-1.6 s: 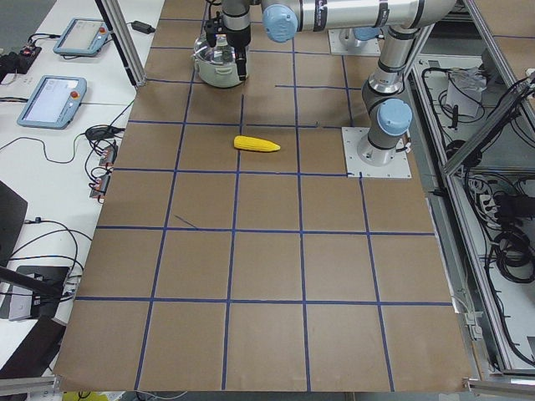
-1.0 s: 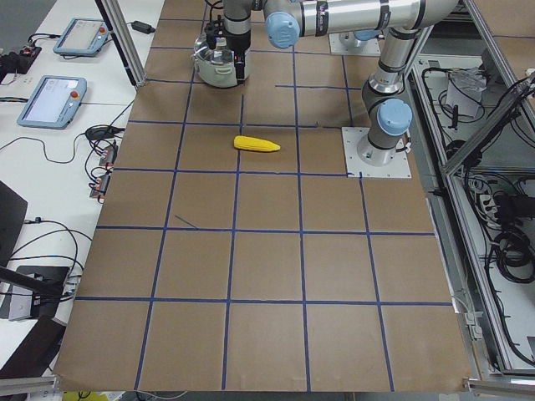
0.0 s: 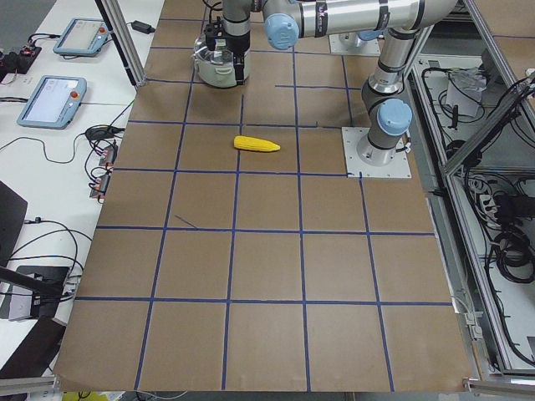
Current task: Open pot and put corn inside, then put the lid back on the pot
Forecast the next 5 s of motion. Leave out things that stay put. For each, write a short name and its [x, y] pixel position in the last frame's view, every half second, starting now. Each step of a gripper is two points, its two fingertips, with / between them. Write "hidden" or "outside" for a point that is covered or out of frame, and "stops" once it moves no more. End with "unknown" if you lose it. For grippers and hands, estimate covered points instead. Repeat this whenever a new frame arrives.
robot's left gripper: [240, 86]/[239, 67] [239, 94]/[240, 75] [239, 109]/[242, 91] [242, 124]/[247, 107] [243, 135]/[248, 118] [244, 134]/[249, 117] [246, 139]/[251, 122] [247, 144]/[252, 127] [247, 147]/[252, 130] [248, 148]/[253, 131] [248, 148]/[251, 135]
robot's right gripper: outside outside outside outside outside [230, 2]/outside [222, 20]/[222, 9] [219, 32]/[219, 19] [219, 41]/[219, 28] [220, 43]/[220, 30] [220, 43]/[220, 32]

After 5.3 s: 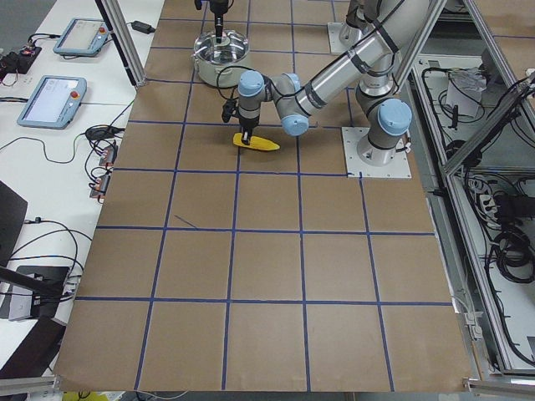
yellow corn cob: [255, 143] [252, 129] [249, 116] [249, 96] [250, 74] [243, 66] [237, 57] [231, 50] [230, 52] [229, 55] [228, 57]
glass pot lid: [221, 44] [220, 40] [218, 36] [216, 25] [212, 10] hidden hidden hidden hidden hidden hidden
robot's left gripper: [248, 145]/[250, 137] [246, 138]/[247, 134] [242, 123]/[243, 119] [240, 95]/[239, 92] [242, 72]/[241, 68] [239, 60]/[237, 56] [233, 54]/[231, 50] [228, 50]/[227, 46] [223, 45]/[221, 41] [224, 48]/[221, 43] [224, 48]/[217, 31]
robot's right gripper: [220, 43]/[220, 33] [220, 42]/[220, 35] [219, 39]/[219, 33] [215, 22]/[215, 15] outside outside outside stops

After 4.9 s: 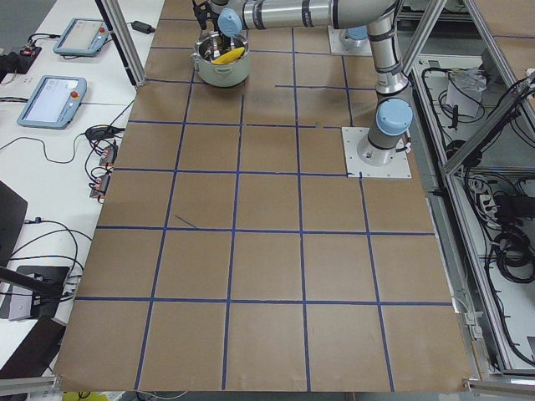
glass pot lid: hidden hidden hidden [217, 19] [220, 27] [222, 34] [222, 40] [221, 43] stops
robot's left gripper: [225, 50]/[217, 33] [221, 53]/[219, 34] [230, 77]/[230, 57] [245, 98]/[243, 79] [240, 90]/[238, 71] [241, 83]/[239, 64] stops
robot's right gripper: outside outside outside [217, 15]/[217, 9] [221, 27]/[221, 21] [221, 33]/[220, 27] [221, 37]/[220, 31] [221, 40]/[220, 33] stops

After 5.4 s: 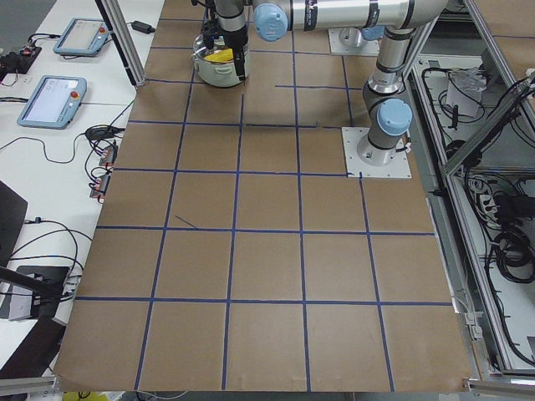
robot's right gripper: [218, 39]/[216, 29] [213, 29]/[212, 19] [209, 9]/outside outside outside outside outside outside outside outside outside

